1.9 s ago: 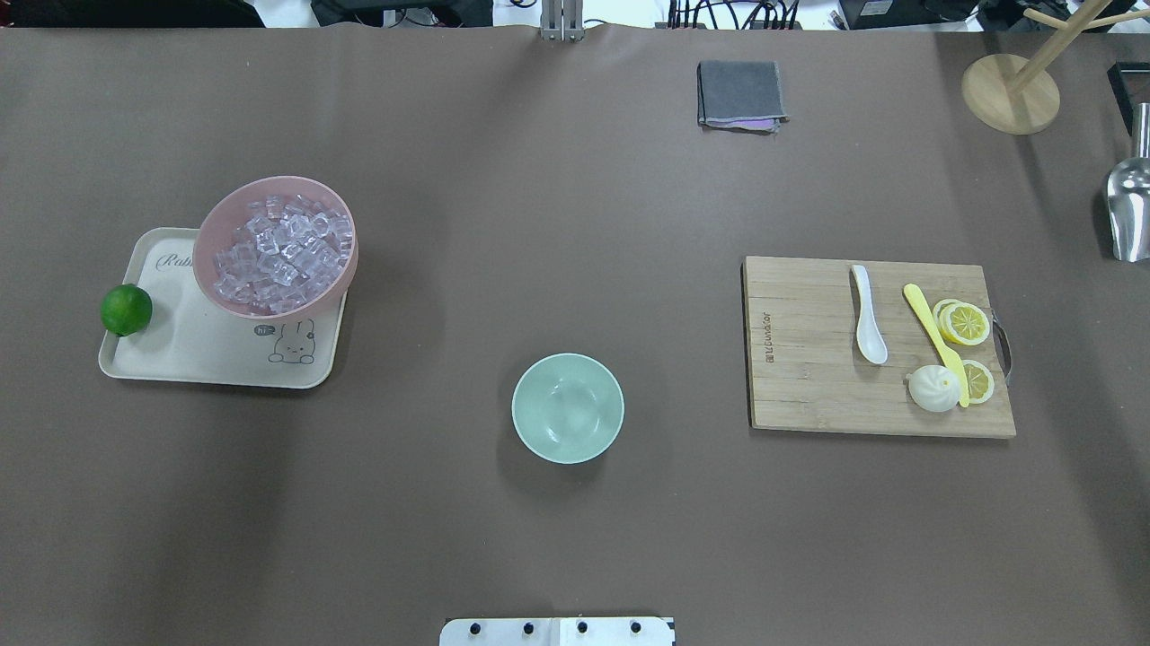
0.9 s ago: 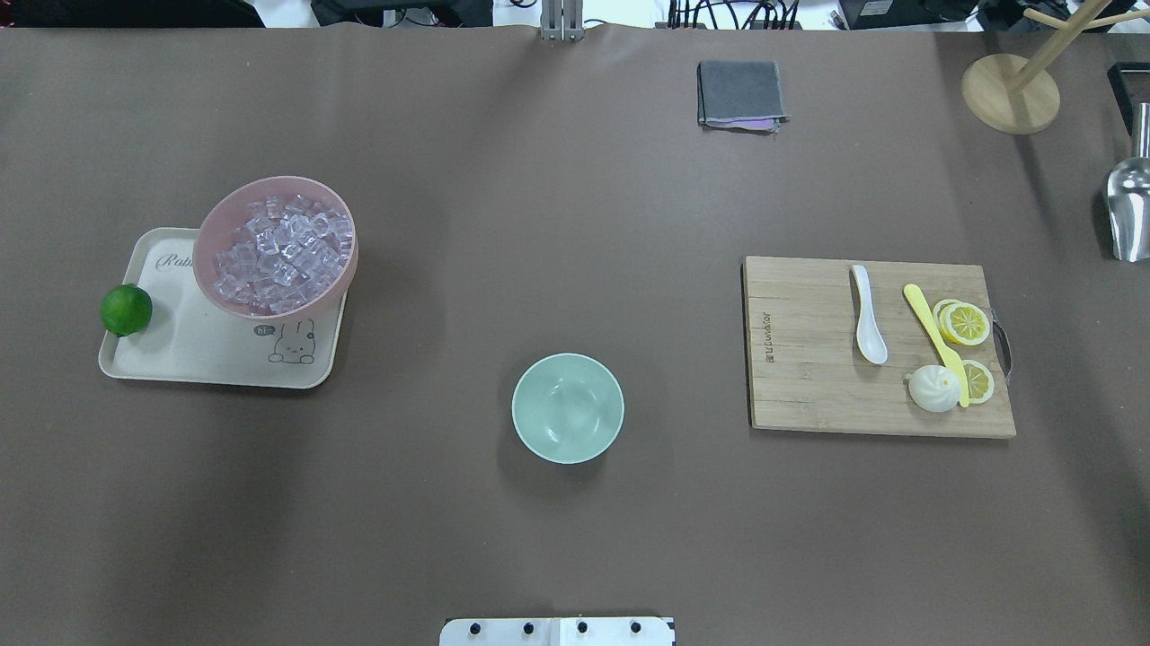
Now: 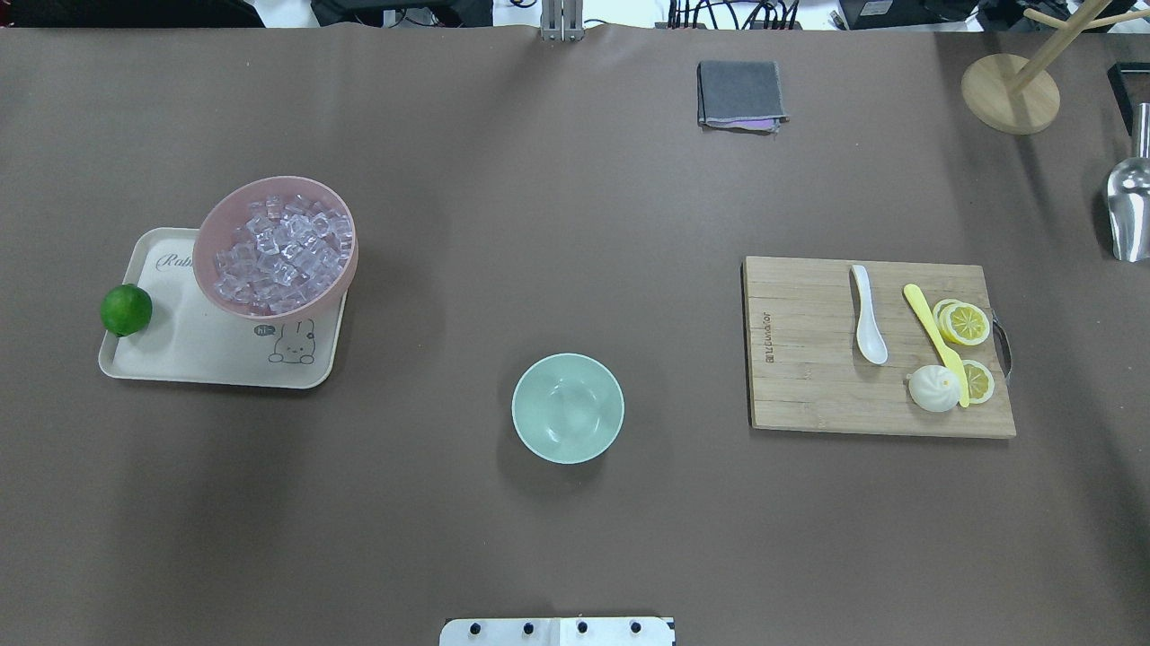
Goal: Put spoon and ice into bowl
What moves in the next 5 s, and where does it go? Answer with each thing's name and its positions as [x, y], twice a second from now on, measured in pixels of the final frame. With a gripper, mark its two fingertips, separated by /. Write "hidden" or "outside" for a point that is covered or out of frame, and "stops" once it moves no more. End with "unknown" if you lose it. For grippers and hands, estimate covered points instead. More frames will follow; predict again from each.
robot's left gripper: outside outside outside/[49, 190] [86, 189]/[142, 227] [173, 214]/[219, 252] [205, 238]/[241, 271] [222, 251]/[253, 283] [218, 255]/[246, 288] [218, 257]/[246, 289] [219, 259]/[245, 291] [226, 269]/[249, 298]
robot's right gripper: outside [1105, 211]/outside [958, 230]/[1022, 206] [888, 253]/[962, 233] [869, 263]/[943, 242] stops

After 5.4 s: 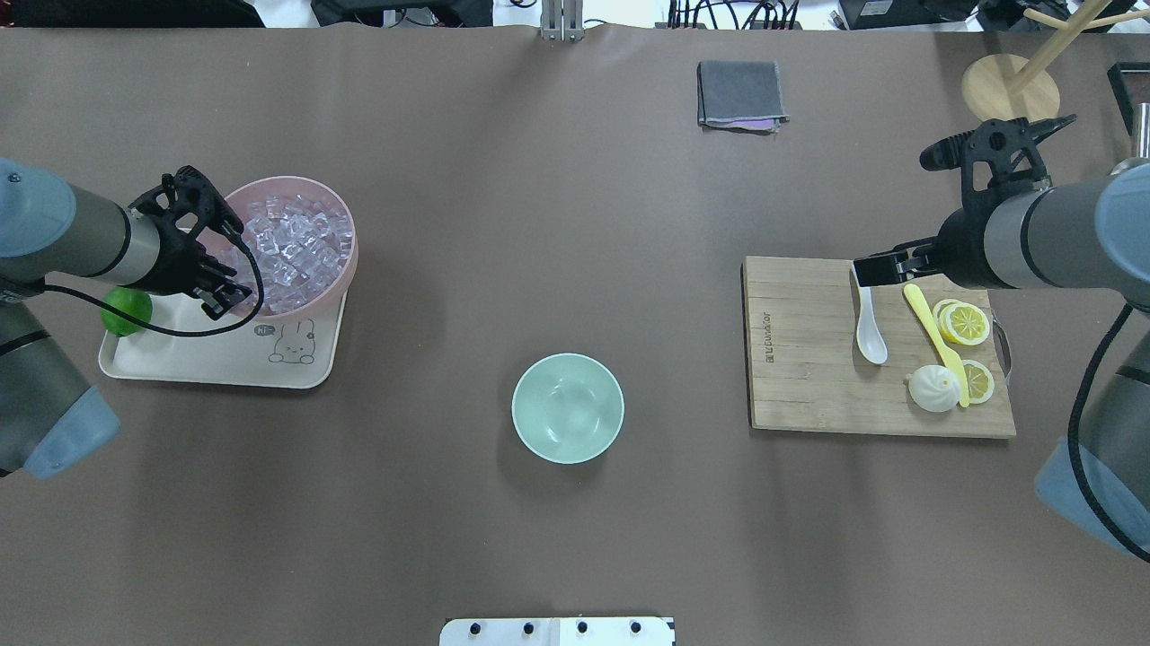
clear ice cube: [237, 280] [276, 258] [315, 236] [464, 321] [552, 400] hidden hidden [552, 409] stops
robot's left gripper: [230, 276]/[246, 297] [240, 278]/[250, 292] [308, 237]/[322, 246] [464, 313]/[479, 319] [541, 387]/[557, 393] [558, 409]/[575, 416] [542, 393]/[591, 413] [462, 319]/[529, 337] [220, 181]/[286, 215] outside outside
robot's right gripper: [861, 268]/[934, 246] [860, 268]/[933, 246] [858, 270]/[931, 249] [855, 273]/[928, 251] [854, 272]/[926, 250] [853, 270]/[926, 248] [852, 270]/[925, 248] [846, 273]/[920, 256] [834, 286]/[908, 270] [827, 296]/[900, 281] [820, 297]/[892, 282]

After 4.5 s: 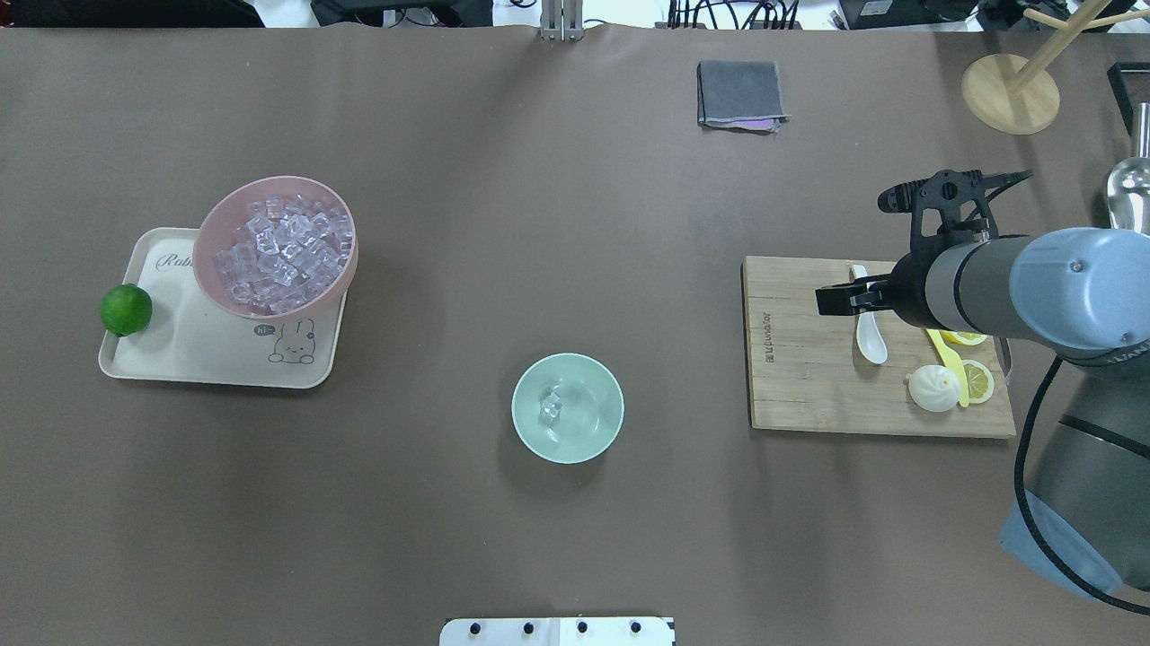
white soup spoon: [868, 319] [868, 319] [868, 319] [868, 319] [868, 319] [868, 319] [866, 319] [856, 315] [802, 302] hidden hidden
robot's right gripper: [828, 295]/[901, 281] [820, 297]/[892, 282] [815, 296]/[884, 285] [815, 296]/[878, 289] [832, 301]/[886, 296] [844, 300]/[882, 299] [848, 299]/[877, 298] [848, 296]/[859, 296] [799, 278]/[811, 279] [696, 287]/[708, 291] [634, 335]/[646, 340]

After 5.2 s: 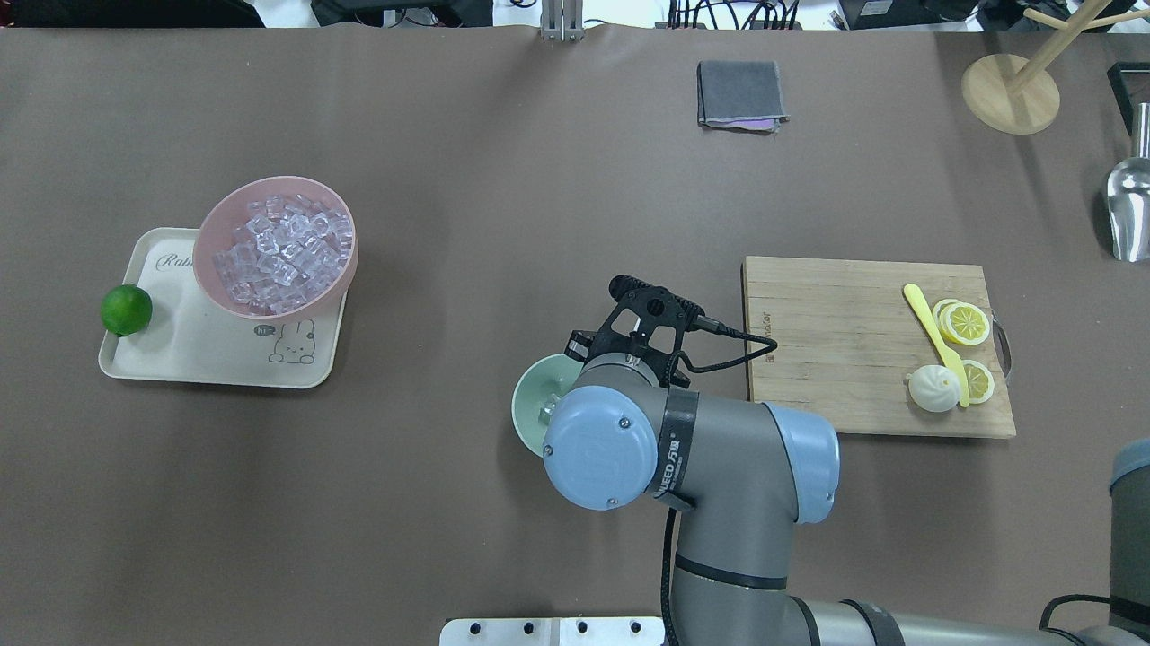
robot's right gripper: [629, 346]/[641, 351] [612, 359]/[624, 364] [599, 365]/[617, 372] [570, 345]/[637, 368] [593, 296]/[670, 311] [720, 233]/[803, 228] [906, 203]/[988, 180] [1085, 233]/outside outside outside outside

